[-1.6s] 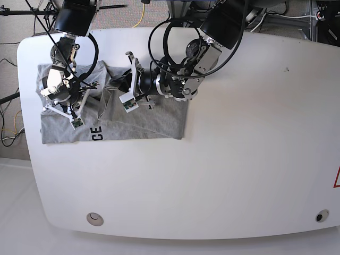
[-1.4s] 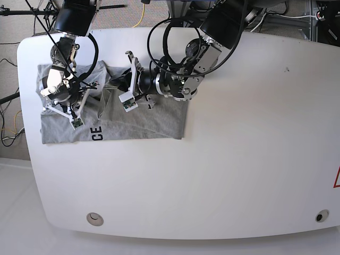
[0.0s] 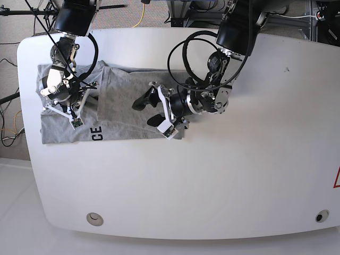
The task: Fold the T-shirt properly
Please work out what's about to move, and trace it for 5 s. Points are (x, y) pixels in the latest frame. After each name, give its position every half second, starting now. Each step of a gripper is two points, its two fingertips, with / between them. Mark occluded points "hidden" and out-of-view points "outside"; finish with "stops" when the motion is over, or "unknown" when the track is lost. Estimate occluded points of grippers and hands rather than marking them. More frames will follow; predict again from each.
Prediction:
grey T-shirt with black lettering: (113, 104) (112, 104) (112, 104) (121, 106) (135, 109) (147, 112) (157, 114) (163, 115) stops
robot's left gripper: (147, 124)/(134, 109) (151, 115)/(147, 112) (152, 116)/(152, 116) (180, 125)/(180, 125) (194, 129)/(194, 129) (208, 131)/(208, 131) (222, 132)/(222, 132) (229, 133)/(229, 133) (230, 133)/(230, 133) (224, 132)/(224, 132) (222, 131)/(222, 131)
robot's right gripper: (79, 106)/(79, 106) (79, 107)/(78, 107) (66, 124)/(66, 124) (55, 124)/(51, 125) (77, 121)/(53, 125) (79, 115)/(55, 116) (81, 105)/(59, 102) (84, 108)/(64, 103) (94, 115)/(75, 110) (100, 115)/(82, 110) (112, 115)/(93, 112)

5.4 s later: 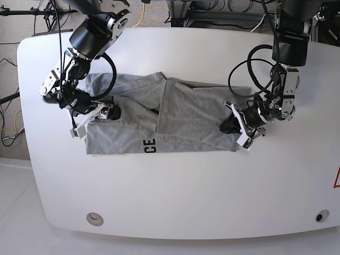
grey T-shirt with black lettering: (165, 115) (166, 115) (164, 115) (157, 116) (166, 118) (175, 119) (185, 117) (193, 115) (198, 117) stops
robot's left gripper: (222, 131)/(222, 131) (222, 131)/(222, 131) (219, 131)/(219, 131) (206, 129)/(206, 129) (199, 128)/(199, 128) (198, 127)/(198, 127) (198, 127)/(198, 127) (196, 127)/(196, 127) (207, 133)/(207, 133) (212, 144)/(212, 144) (229, 157)/(229, 157)
robot's right gripper: (118, 116)/(99, 113) (120, 113)/(111, 112) (115, 114)/(113, 114) (100, 121)/(98, 121) (116, 134)/(114, 135) (151, 136)/(149, 136) (182, 122)/(180, 123) (207, 110)/(206, 111) (216, 110)/(205, 116) (220, 117)/(204, 125) (232, 124)/(215, 134)

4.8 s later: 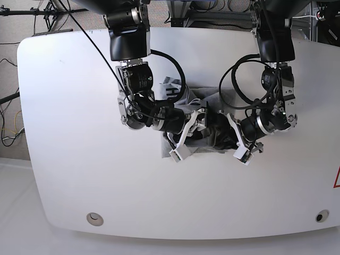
robot's left gripper: (221, 152)/(221, 152) (237, 155)/(237, 155) (246, 149)/(246, 149) (245, 148)/(245, 148) (248, 138)/(248, 138) (255, 131)/(255, 131) (259, 131)/(259, 131) (270, 135)/(270, 135) (267, 135)/(267, 135) (268, 136)/(268, 136) (290, 145)/(290, 145)
robot's right gripper: (226, 122)/(209, 131) (240, 121)/(223, 131) (247, 114)/(229, 126) (248, 114)/(231, 127) (253, 105)/(236, 121) (257, 99)/(241, 116) (260, 101)/(243, 119) (256, 103)/(240, 122) (228, 131)/(209, 146) (221, 131)/(202, 146) (198, 134)/(179, 148)

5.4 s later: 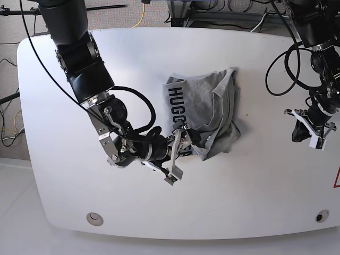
robot's right gripper: (198, 139)/(180, 152) (207, 137)/(191, 150) (204, 134)/(190, 147) (204, 138)/(198, 144) (208, 141)/(208, 141) (211, 140)/(211, 140) (210, 140)/(196, 154) (206, 139)/(191, 152) (206, 143)/(193, 153) (200, 149)/(199, 149) (214, 148)/(213, 148)

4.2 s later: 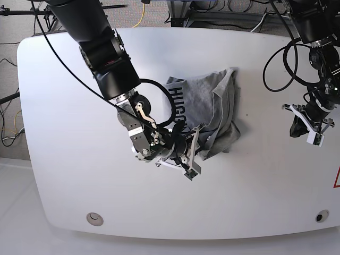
robot's left gripper: (293, 138)/(293, 138) (293, 138)/(293, 138) (293, 135)/(293, 135) (292, 132)/(292, 132) (292, 132)/(292, 132) (292, 132)/(292, 132) (292, 132)/(292, 132) (292, 132)/(292, 132) (292, 132)/(292, 132) (292, 132)/(291, 132) (288, 132)/(288, 132)
robot's right gripper: (201, 147)/(197, 151) (201, 149)/(200, 149) (221, 147)/(221, 147) (225, 144)/(225, 145) (230, 153)/(230, 153) (246, 146)/(246, 146) (253, 150)/(251, 152) (256, 154)/(231, 172) (218, 138)/(199, 152) (217, 122)/(199, 137) (240, 95)/(229, 108)

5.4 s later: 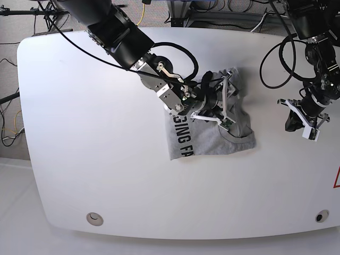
grey T-shirt with black lettering: (208, 114) (208, 117) (208, 117) (209, 117) (209, 117) (209, 118) (209, 120) (200, 127) (188, 129) (187, 122) (188, 118)
robot's left gripper: (289, 132)/(289, 132) (289, 132)/(289, 132) (291, 142)/(291, 142) (258, 140)/(258, 140) (250, 111)/(250, 111) (237, 96)/(237, 96) (235, 103)/(235, 103) (224, 124)/(224, 123) (218, 138)/(218, 137) (219, 151)/(219, 151) (219, 156)/(219, 156)
robot's right gripper: (235, 93)/(223, 105) (249, 98)/(237, 109) (246, 123)/(234, 135) (205, 169)/(204, 169) (196, 170)/(196, 170) (195, 162)/(195, 162) (178, 150)/(178, 150) (166, 146)/(166, 146) (145, 134)/(145, 134) (149, 113)/(149, 113) (154, 101)/(154, 101)

